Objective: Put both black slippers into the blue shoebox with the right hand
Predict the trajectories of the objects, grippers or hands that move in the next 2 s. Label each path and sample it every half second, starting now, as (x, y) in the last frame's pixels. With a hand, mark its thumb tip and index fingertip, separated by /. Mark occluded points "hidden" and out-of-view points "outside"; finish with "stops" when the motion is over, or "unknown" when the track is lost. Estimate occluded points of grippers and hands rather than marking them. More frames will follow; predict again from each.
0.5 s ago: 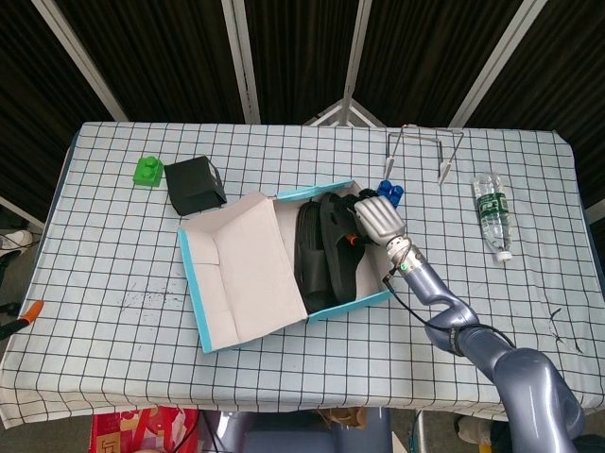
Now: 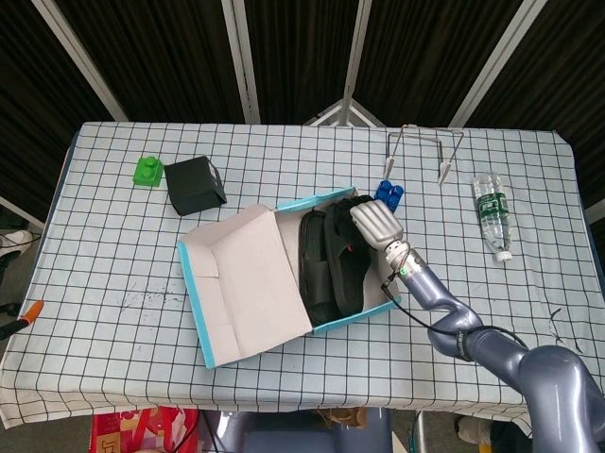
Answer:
right robot hand: (348, 246)/(337, 206) (357, 244)/(344, 188) (368, 259)/(356, 197) (397, 272)/(388, 214) (430, 278)/(425, 231)

